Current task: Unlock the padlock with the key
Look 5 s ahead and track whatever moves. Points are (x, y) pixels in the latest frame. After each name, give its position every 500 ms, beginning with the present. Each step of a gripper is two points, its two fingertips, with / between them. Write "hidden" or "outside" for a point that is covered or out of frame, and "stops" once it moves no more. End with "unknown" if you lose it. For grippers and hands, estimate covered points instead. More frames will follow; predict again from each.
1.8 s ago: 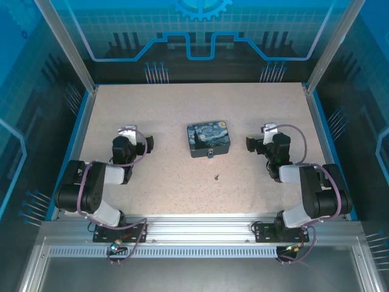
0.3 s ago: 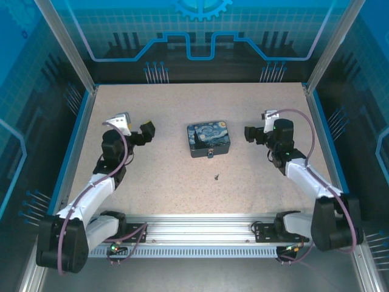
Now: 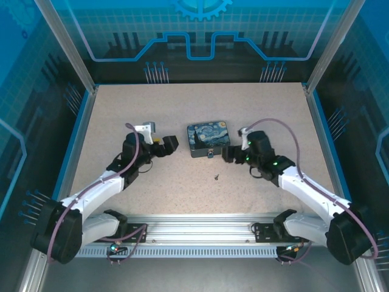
small metal key: (216, 177) hidden hidden hidden hidden hidden hidden (204, 152) stops
robot's left gripper: (160, 140)/(176, 138) (171, 148)/(186, 144) (171, 147)/(185, 143) (170, 147)/(185, 144) (170, 148)/(184, 144) (168, 147)/(183, 144) (173, 148)/(185, 142) (186, 150)/(194, 146) (197, 151)/(202, 149) (202, 150)/(203, 149) (202, 145)/(202, 145)
robot's right gripper: (225, 150)/(241, 148) (213, 174)/(222, 173) (213, 177)/(220, 175) (214, 177)/(219, 176) (216, 178)/(217, 177) (217, 173)/(217, 173) (207, 157)/(207, 157) (204, 156)/(204, 156) (202, 157)/(202, 157) (201, 158)/(201, 158) (202, 171)/(206, 158)

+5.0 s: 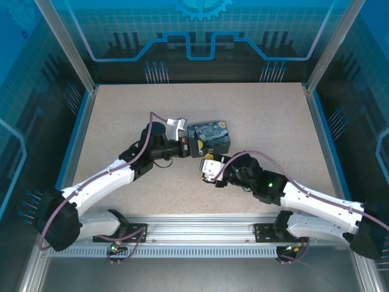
robot's right gripper: (202, 171)/(205, 158) (204, 156)/(207, 150) (200, 154)/(201, 149) (198, 150)/(199, 147) (198, 149)/(199, 148) (198, 149)/(198, 148) (198, 148)/(199, 147) (198, 147)/(199, 145) (197, 147)/(198, 146) stops

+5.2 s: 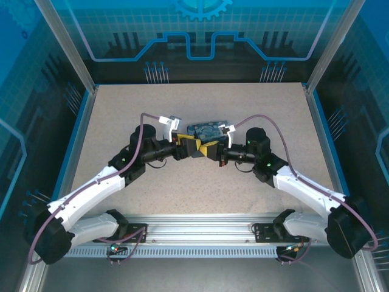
small metal key: (199, 147) (235, 150) (255, 153) (257, 153) (252, 153) (231, 151) (217, 144) stops
small blue padlock: hidden (210, 154) (210, 154) (210, 154) (207, 161) (206, 162) (206, 162) hidden hidden hidden hidden
Starry Night tin box: (208, 139) (208, 139) (208, 139) (208, 139) (211, 145) stops
robot's left gripper: (193, 139)/(200, 142) (197, 135)/(208, 138) (220, 136)/(231, 140) (225, 141)/(235, 145) (223, 152)/(234, 157) (210, 149)/(220, 154) (194, 162)/(204, 166) (198, 165)/(208, 169) (202, 164)/(211, 167) (204, 163)/(212, 166) (206, 163)/(212, 164)
robot's right gripper: (202, 148)/(202, 148) (235, 152)/(235, 152) (257, 157)/(257, 157) (258, 158)/(259, 158) (254, 158)/(254, 158) (230, 154)/(230, 154) (214, 146)/(214, 147) (214, 149)/(214, 149) stops

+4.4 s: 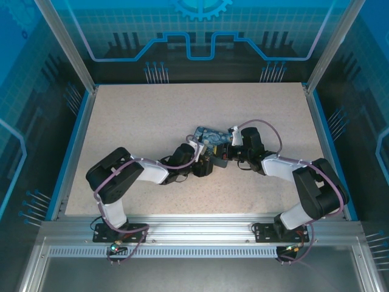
small metal key: (215, 145) (215, 145) (216, 145) (216, 145) (221, 151) (222, 156) (218, 160) (216, 162) stops
robot's left gripper: (203, 163)/(212, 166) (206, 163)/(212, 164) (208, 162)/(214, 163) (208, 162)/(213, 162) (211, 162)/(215, 163) stops
robot's right gripper: (215, 150)/(215, 150) (215, 150)/(215, 150) (215, 150)/(215, 150) (215, 150)/(215, 150) (220, 146)/(221, 146) (226, 170)/(226, 170) (223, 171)/(223, 171) (219, 168)/(219, 168) stops

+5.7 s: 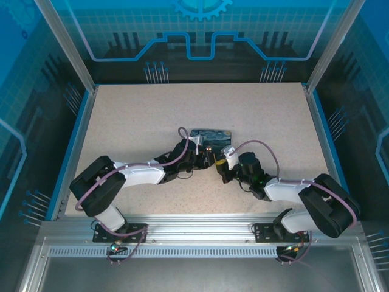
small metal key: (215, 162) (215, 162) (215, 162) (212, 163) (207, 163) (205, 163) (204, 163) (203, 163) (202, 164) (202, 167) hidden
robot's left gripper: (210, 159)/(214, 159) (211, 159)/(215, 158) (211, 161)/(215, 160) (201, 161)/(210, 159) (196, 161)/(203, 158) (194, 164)/(200, 160) (197, 166)/(202, 162) (200, 164)/(201, 162) stops
robot's right gripper: (216, 164)/(216, 164) (216, 163)/(216, 163) (216, 165)/(216, 165) (214, 166)/(214, 166) (209, 166)/(209, 166) (205, 167)/(205, 167) (204, 167)/(204, 167) (204, 167)/(205, 167) (207, 164)/(212, 164) (198, 173)/(209, 157) (205, 181)/(205, 165)

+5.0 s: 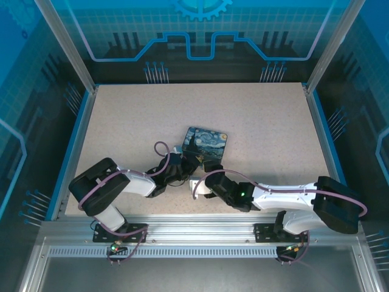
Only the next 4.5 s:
robot's left gripper: (199, 162)/(200, 161) (200, 163)/(200, 162) (200, 163)/(201, 162) (201, 163)/(201, 162) (202, 161)/(202, 160) (202, 161)/(202, 160) (195, 161)/(199, 157) (166, 155)/(177, 146) (164, 144)/(180, 137) (175, 145)/(189, 140)
robot's right gripper: (205, 182)/(205, 165) (205, 175)/(206, 162) (205, 171)/(205, 165) (205, 167)/(205, 166) (206, 165)/(206, 165) (206, 166)/(206, 166) (206, 167)/(206, 167) (208, 170)/(208, 170) (209, 170)/(209, 170) (208, 174)/(208, 174)

